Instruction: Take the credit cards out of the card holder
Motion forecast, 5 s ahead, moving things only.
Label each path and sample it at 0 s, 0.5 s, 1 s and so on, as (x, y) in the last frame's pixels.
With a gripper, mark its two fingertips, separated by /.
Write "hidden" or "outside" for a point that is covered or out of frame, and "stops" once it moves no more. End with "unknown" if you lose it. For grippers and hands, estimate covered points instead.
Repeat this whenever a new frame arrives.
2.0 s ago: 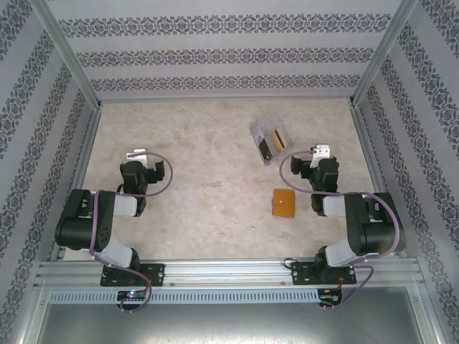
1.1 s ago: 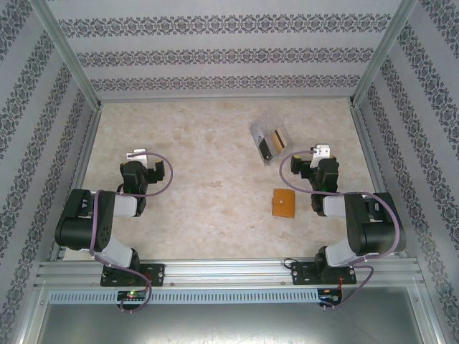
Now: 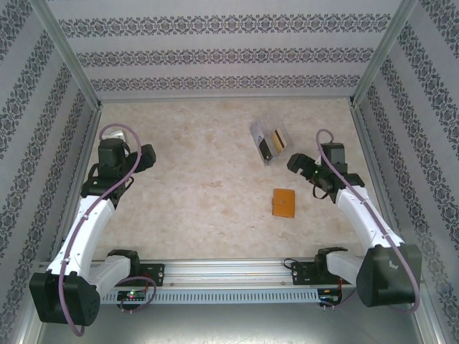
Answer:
orange leather card holder: (283, 203) (283, 203) (266, 196) (231, 181) (232, 183) (238, 186) (236, 185) (233, 183) (232, 182) stops
robot's left gripper: (122, 157)/(147, 149) (125, 159)/(151, 151) (126, 160)/(151, 152) (137, 165)/(160, 156) (137, 165)/(160, 155) (146, 168)/(168, 157) (184, 167)/(202, 161) (215, 167)/(231, 165) (215, 178)/(228, 176) (217, 182)/(227, 180) (219, 183)/(228, 181)
robot's right gripper: (292, 162)/(313, 173) (273, 193)/(292, 198) (248, 187)/(265, 187) (220, 166)/(235, 165) (211, 173)/(225, 171) (227, 180)/(240, 179) (252, 192)/(254, 193) (250, 187)/(252, 187) (240, 177)/(247, 179) (238, 178)/(242, 179) (236, 176)/(240, 177)

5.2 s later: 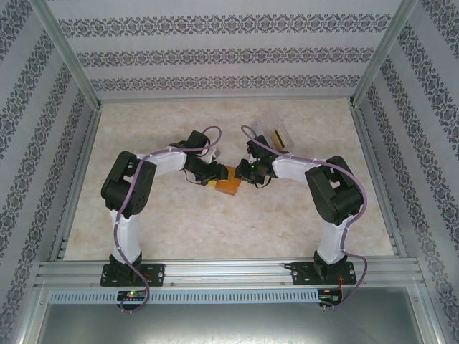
orange leather card holder: (229, 180) (231, 178) (228, 176) (227, 176) (227, 176) (227, 176) (226, 178) (222, 178) (215, 177) (208, 176) (213, 176)
robot's left gripper: (220, 183)/(229, 180) (224, 179)/(226, 178) (222, 174)/(223, 174) (222, 175)/(223, 175) (222, 175)/(222, 175) (222, 175)/(222, 175) (210, 173)/(223, 168) (181, 165)/(201, 156) (146, 170)/(166, 157) (151, 176)/(169, 163) (189, 171)/(203, 162)
robot's right gripper: (236, 175)/(241, 177) (237, 174)/(243, 176) (231, 172)/(240, 174) (227, 175)/(235, 176) (231, 174)/(235, 175) (242, 175)/(244, 175) (239, 176)/(244, 177) (240, 176)/(241, 176) (215, 162)/(216, 162) (212, 163)/(214, 163) (239, 173)/(240, 173)

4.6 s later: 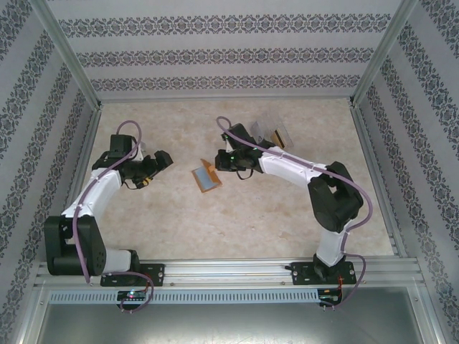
orange leather card holder: (207, 176) (216, 176) (217, 176) (219, 177) stops
robot's left gripper: (153, 176)/(171, 163) (196, 170)/(209, 162) (223, 165)/(227, 163) (226, 170)/(227, 169) (227, 171)/(229, 170) (208, 165)/(223, 159) (203, 176)/(218, 169) (201, 177)/(216, 171) (205, 179)/(216, 174) (216, 178)/(227, 172) (224, 173)/(233, 167)
robot's right gripper: (217, 163)/(218, 163) (240, 173)/(241, 173) (239, 169)/(240, 169) (240, 161)/(244, 161) (232, 176)/(234, 176) (234, 181)/(236, 182) (233, 181)/(236, 181) (233, 181)/(236, 181) (233, 181)/(236, 181) (232, 181)/(236, 181) (235, 183)/(239, 184)

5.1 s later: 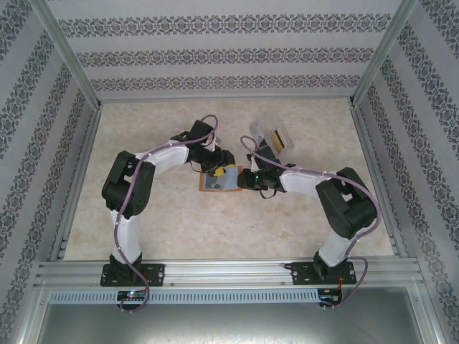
black credit card: (212, 178) (212, 178) (212, 178) (213, 178) (213, 178) (217, 178) (225, 178) stops
robot's left gripper: (227, 171)/(235, 166) (231, 166)/(238, 162) (208, 166)/(221, 158) (204, 176)/(217, 169) (206, 179)/(217, 174) (213, 177)/(223, 172) (225, 174)/(234, 169) (218, 173)/(225, 169) (216, 174)/(222, 171) (217, 176)/(222, 173) (219, 178)/(223, 175)

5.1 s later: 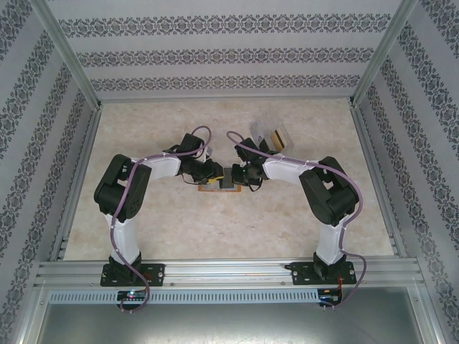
black credit card: (227, 178) (227, 177) (227, 176) (219, 171) (212, 165) (211, 157) (220, 146) (223, 140) (242, 145) (256, 148) (262, 148)
robot's left gripper: (219, 178)/(224, 176) (220, 175)/(223, 174) (221, 174)/(223, 172) (222, 174)/(222, 173) (210, 166)/(210, 166) (204, 155)/(205, 155) (215, 144)/(215, 144) (217, 138)/(217, 138) (188, 152)/(200, 142) (162, 165)/(183, 155) (159, 167)/(181, 158)
robot's right gripper: (234, 180)/(235, 181) (234, 180)/(235, 181) (234, 180)/(235, 181) (234, 180)/(235, 181) (237, 181)/(238, 182) (233, 159)/(245, 162) (229, 145)/(235, 151) (227, 140)/(228, 141) (239, 147)/(240, 147) (264, 142)/(264, 142) (264, 145)/(265, 144)

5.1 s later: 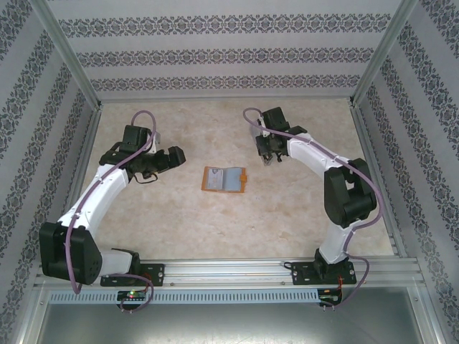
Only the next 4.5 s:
robot's left gripper: (161, 167)/(182, 159) (165, 171)/(186, 162) (168, 167)/(188, 157) (168, 166)/(189, 157) (170, 166)/(190, 157) (184, 172)/(202, 163) (200, 173)/(210, 168) (207, 176)/(210, 174) stops
robot's right gripper: (264, 143)/(265, 143) (266, 143)/(267, 143) (265, 145)/(265, 145) (263, 147)/(268, 146) (254, 145)/(268, 143) (218, 171)/(227, 172) (220, 174)/(224, 176) stops

